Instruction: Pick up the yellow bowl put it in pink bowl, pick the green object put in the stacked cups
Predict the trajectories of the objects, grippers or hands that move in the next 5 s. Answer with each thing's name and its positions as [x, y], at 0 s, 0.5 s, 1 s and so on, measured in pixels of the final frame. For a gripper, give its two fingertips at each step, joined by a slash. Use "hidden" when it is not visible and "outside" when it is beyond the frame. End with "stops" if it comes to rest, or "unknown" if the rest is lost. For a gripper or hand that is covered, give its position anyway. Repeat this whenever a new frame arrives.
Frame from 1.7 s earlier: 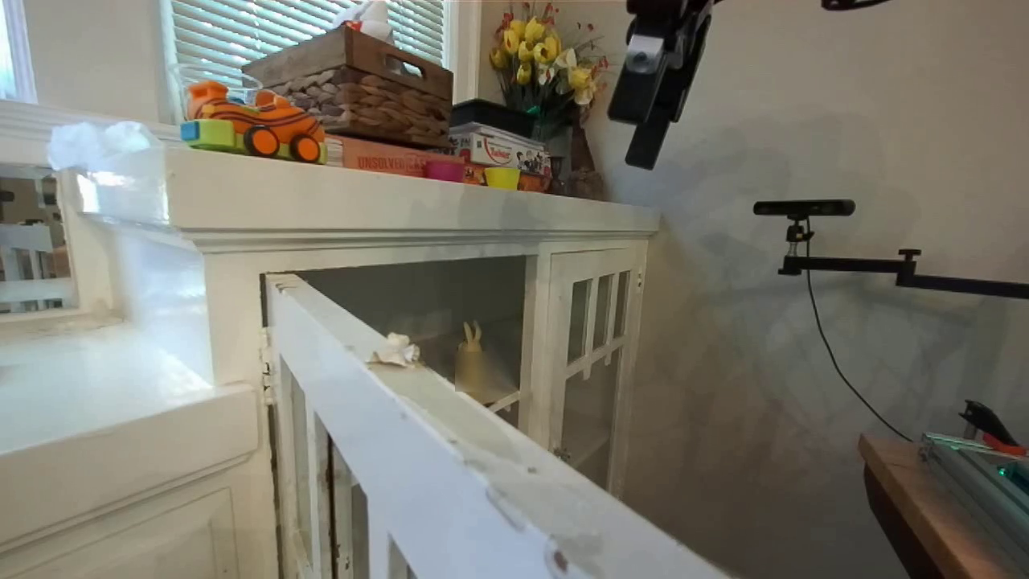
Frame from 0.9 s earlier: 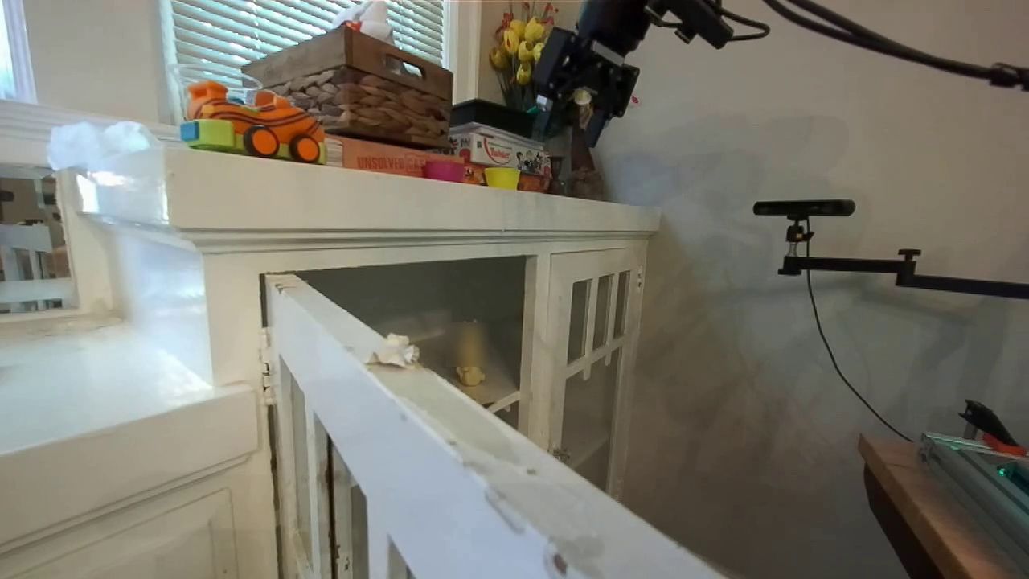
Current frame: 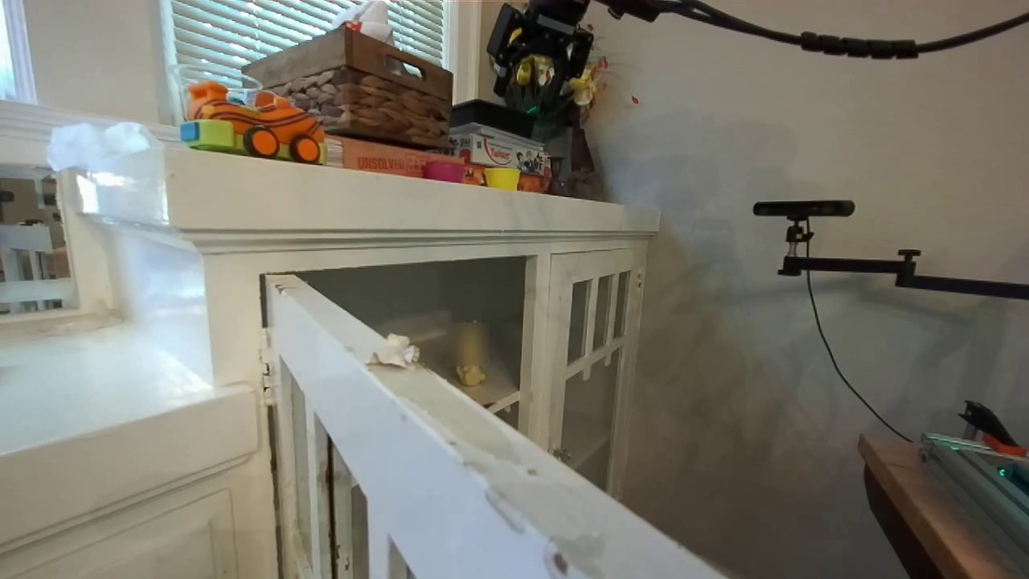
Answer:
small yellow bowl: [502, 179] [502, 179] [502, 179] [502, 179] [502, 179] [502, 179] [499, 173] [494, 164] [477, 151] [458, 139] [451, 145]
gripper: [547, 102]/[501, 94] [548, 108]/[503, 98] [538, 134]/[496, 124] [521, 147]/[481, 137] [518, 160]/[479, 151] [518, 170]/[480, 163] [512, 182]/[482, 178] [503, 173]/[479, 169] [479, 136]/[453, 128] [465, 144]/[439, 136] [459, 152]/[432, 144]

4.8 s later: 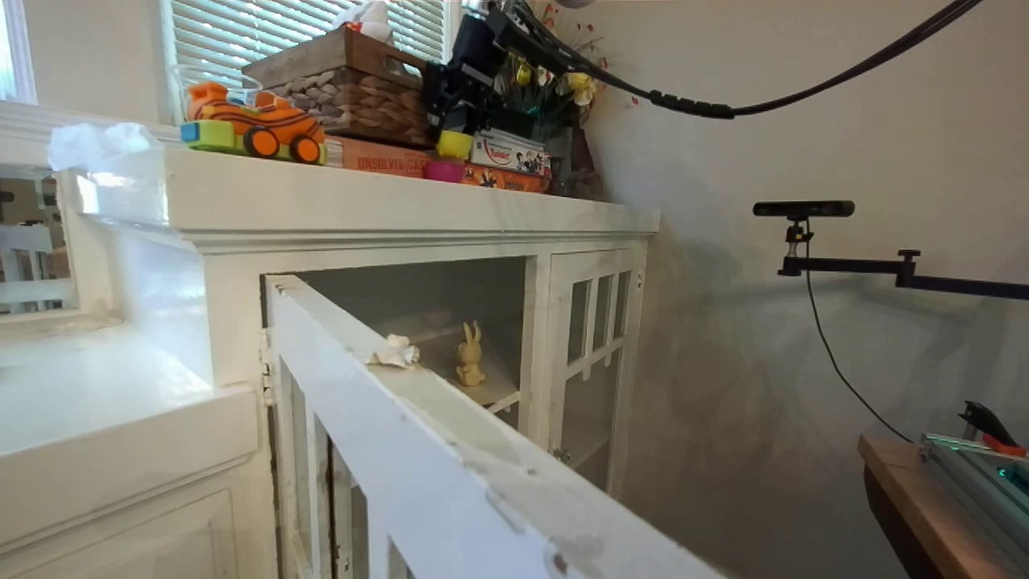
gripper: [461, 150]/[435, 142] [456, 152]/[429, 144] [453, 156]/[426, 147] [453, 160]/[426, 152] [459, 158]/[421, 146] [463, 131]/[423, 117] [519, 39]/[485, 20] [564, 51]/[531, 37] [559, 66]/[524, 53] [558, 70]/[523, 57] [546, 80]/[512, 67]

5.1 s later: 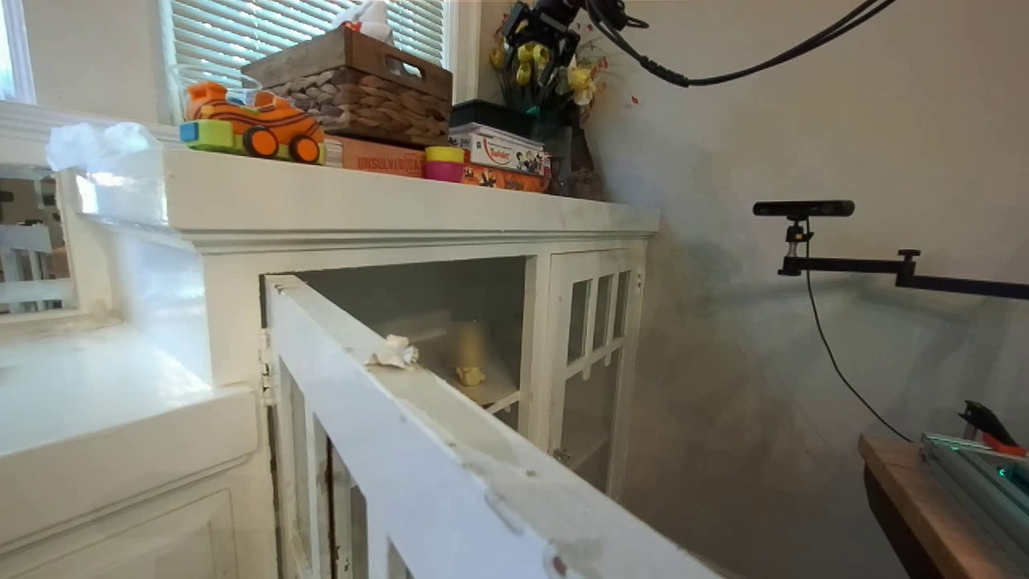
round green toy: hidden hidden hidden hidden hidden hidden hidden hidden hidden [490, 97] [487, 66]
gripper: [542, 82]/[508, 68] [526, 88]/[492, 75] [517, 93]/[484, 81] [520, 93]/[486, 82] [515, 108]/[481, 97] [511, 114]/[478, 104] [507, 119]/[478, 110] [495, 121]/[484, 117] [489, 113]/[489, 113] [489, 97]/[489, 97] [490, 50]/[490, 50]

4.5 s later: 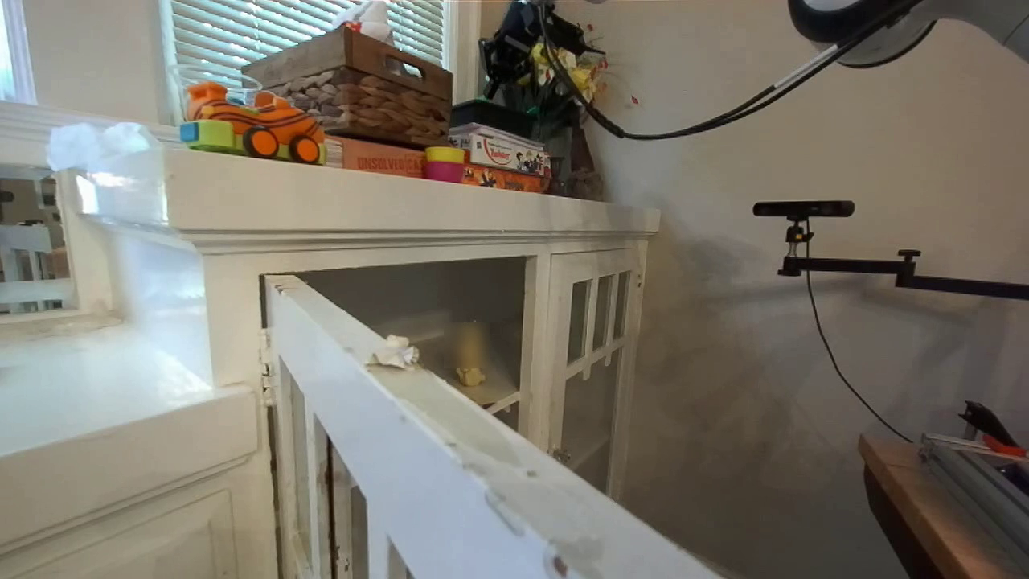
round green toy: [490, 97] [486, 63] [486, 46] [491, 55] [478, 88] [462, 114] [451, 131] [449, 137] hidden hidden hidden
gripper: [489, 95]/[489, 95] [490, 48]/[489, 47] [496, 31]/[495, 31] [498, 44]/[498, 44] [483, 78]/[483, 78] [466, 103]/[465, 103] [455, 121]/[454, 121] [456, 129]/[454, 126] [468, 132]/[450, 119] [509, 110]/[486, 85] [587, 101]/[571, 75]

